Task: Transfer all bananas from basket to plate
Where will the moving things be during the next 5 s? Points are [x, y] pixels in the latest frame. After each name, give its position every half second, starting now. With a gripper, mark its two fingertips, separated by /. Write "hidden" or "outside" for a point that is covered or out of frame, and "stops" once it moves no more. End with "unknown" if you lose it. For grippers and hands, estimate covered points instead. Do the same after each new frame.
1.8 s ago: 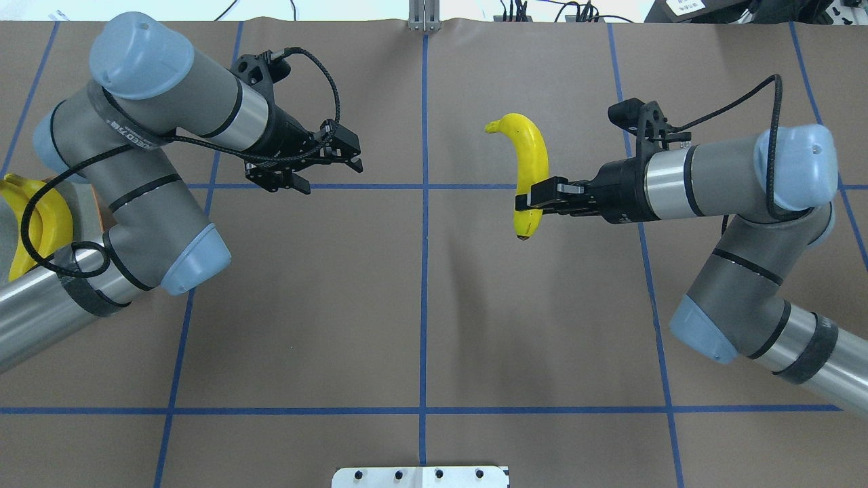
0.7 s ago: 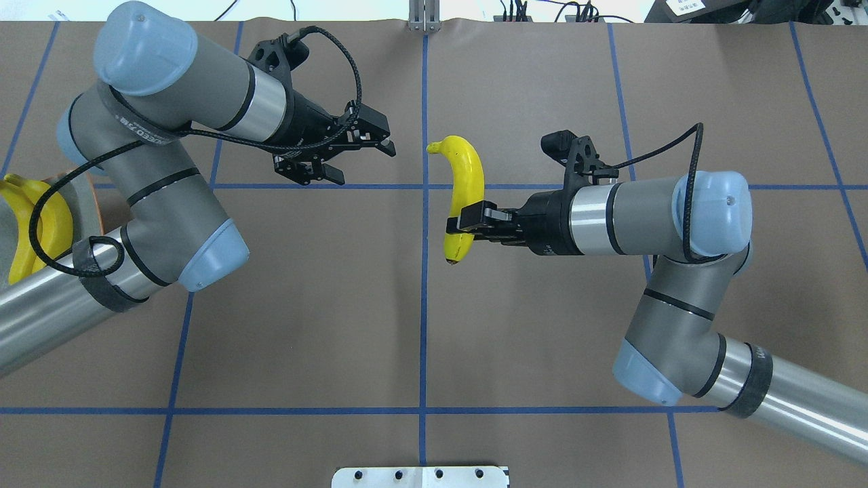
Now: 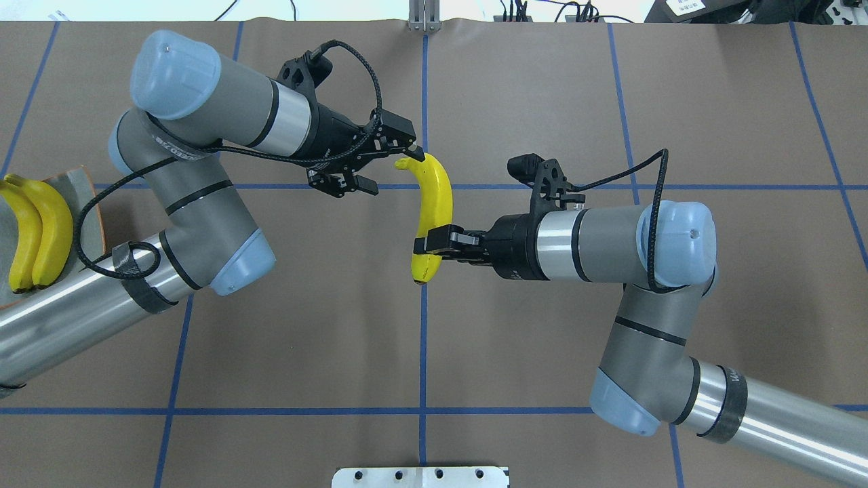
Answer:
yellow banana: [433, 211] [428, 216] [424, 220] [422, 224] [417, 227] [333, 229] [215, 226] [121, 228] [92, 228] [77, 223] [71, 222]
robot's left gripper: [379, 186]/[422, 156] [393, 190]/[434, 157] [404, 197]/[445, 164] [426, 200]/[444, 185] [423, 201]/[442, 187] [338, 198]/[356, 187] [223, 199]/[245, 195] [123, 213]/[150, 216] [91, 227]/[119, 230] [58, 214]/[87, 216] [52, 215]/[80, 217]
robot's right gripper: [415, 247]/[433, 252] [410, 252]/[427, 257] [405, 257]/[422, 261] [404, 257]/[422, 262] [414, 253]/[454, 260] [465, 237]/[505, 247] [483, 231]/[521, 242] stops

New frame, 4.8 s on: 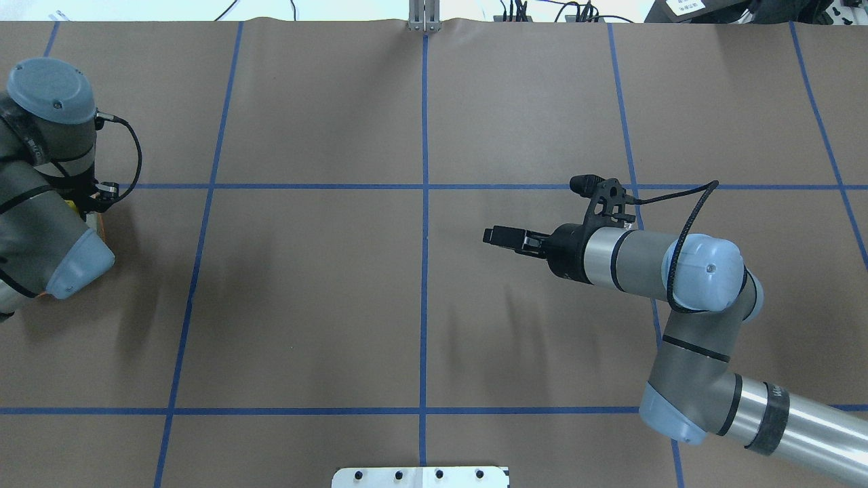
robot's left gripper: [53, 214]/[82, 216] [50, 216]/[78, 218] [45, 211]/[73, 213] [41, 206]/[70, 208] [44, 202]/[72, 204] [24, 195]/[88, 200] [41, 181]/[105, 187] [101, 171]/[162, 174] [124, 172]/[183, 172] stops
robot's right gripper: [485, 236]/[524, 246] [485, 234]/[523, 245] [484, 232]/[523, 243] [485, 233]/[523, 244] [485, 233]/[523, 244] [484, 233]/[522, 244] [490, 225]/[529, 236] [586, 202]/[625, 211] [743, 195]/[789, 201] outside outside

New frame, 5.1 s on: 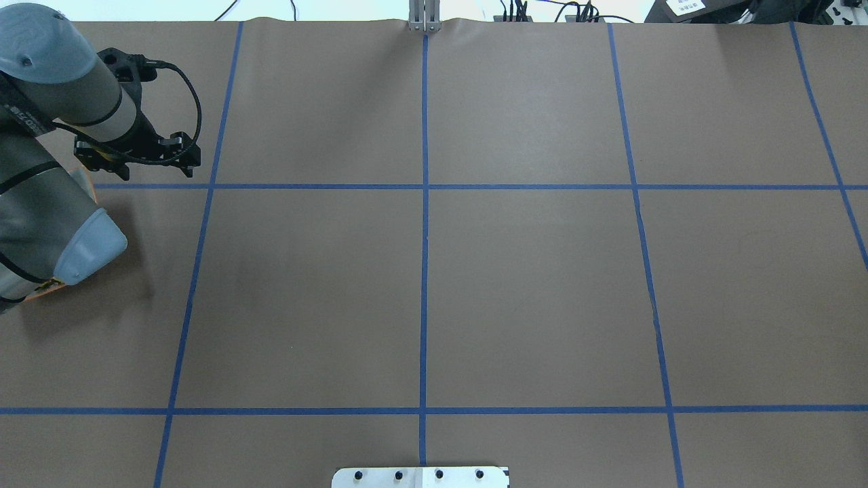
yellow banana: hidden hidden hidden hidden hidden hidden hidden [654, 115] [555, 140] [511, 159] [487, 170]
robot's left gripper: [131, 174]/[189, 172] [131, 177]/[189, 174] [132, 177]/[190, 175] [136, 180]/[194, 178] [168, 185]/[221, 181] [211, 174]/[260, 170] [294, 179]/[341, 173] [362, 193]/[406, 184] [423, 209]/[469, 202] [448, 218]/[495, 212] [451, 218]/[497, 213]
robot's right gripper: outside outside outside outside outside outside [799, 108]/[811, 114] [628, 101]/[643, 109] [541, 129]/[557, 138] [491, 152]/[508, 161] [472, 157]/[490, 167]

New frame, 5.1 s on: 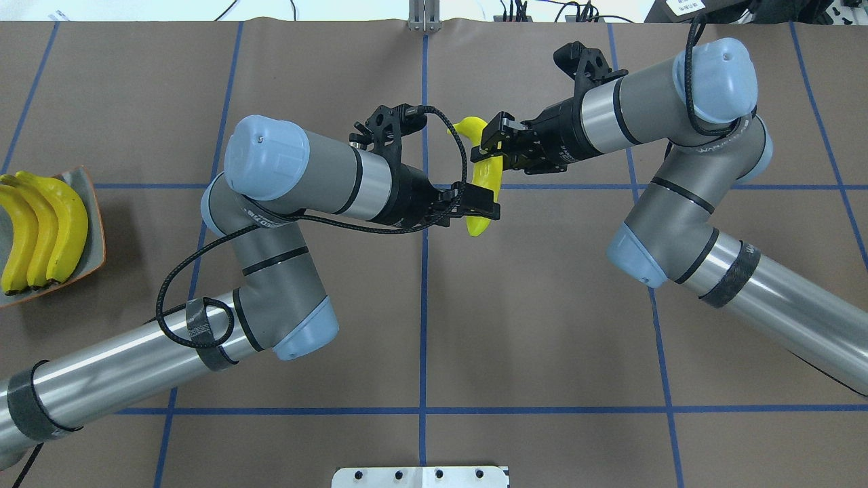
yellow banana: [483, 172] [477, 177] [473, 184] [469, 189] [457, 192] [378, 183] [253, 169] [125, 172] hidden hidden hidden
robot's left gripper: [451, 218]/[497, 213] [455, 218]/[501, 212] [459, 217]/[501, 212] [474, 218]/[493, 215] [468, 221]/[487, 218] [384, 211]/[403, 208] [257, 194]/[277, 194] [111, 195]/[137, 198] [3, 222]/[31, 229] outside outside
robot's right gripper: [472, 157]/[489, 167] [464, 164]/[482, 173] [459, 170]/[477, 180] [457, 174]/[475, 183] [465, 168]/[506, 189] [501, 152]/[539, 175] [512, 163]/[549, 184] [511, 181]/[549, 200] stops

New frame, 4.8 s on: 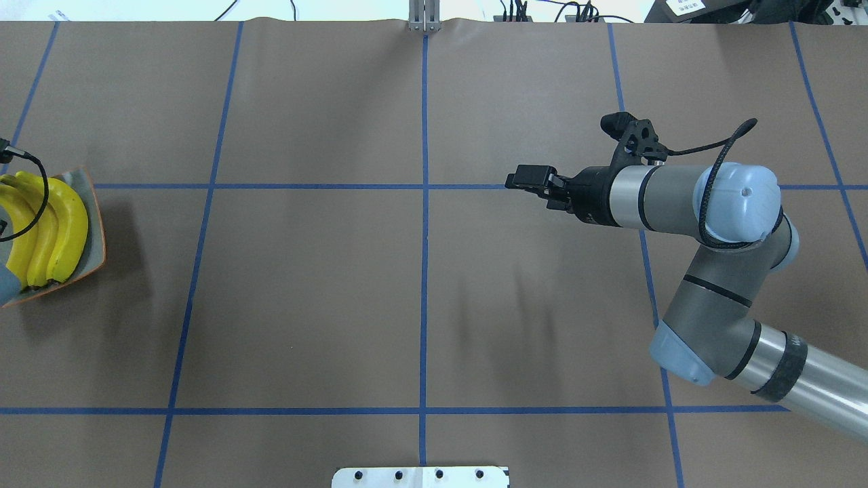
robot's left gripper: outside outside outside outside outside outside outside/[6, 266] outside/[20, 256] [56, 203]/[127, 220] [93, 163]/[161, 176] [55, 127]/[115, 141]
robot's right gripper: [507, 182]/[545, 202] [506, 178]/[544, 198] [505, 181]/[543, 200] [504, 183]/[542, 202] [504, 183]/[542, 202] [503, 184]/[541, 203] [501, 186]/[539, 204] [500, 185]/[538, 204] [526, 164]/[565, 182] [618, 132]/[662, 139] [755, 121]/[802, 122]

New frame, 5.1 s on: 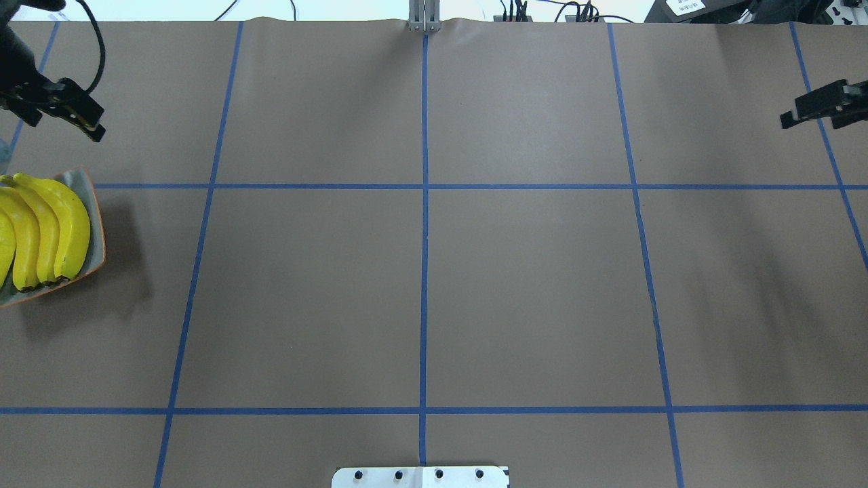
robot's left gripper: [42, 123]/[101, 138] outside/[24, 135] outside outside outside outside outside outside outside stops
robot's right gripper: [778, 125]/[825, 125] [859, 148]/outside outside [861, 166]/outside [862, 170]/outside outside outside stops

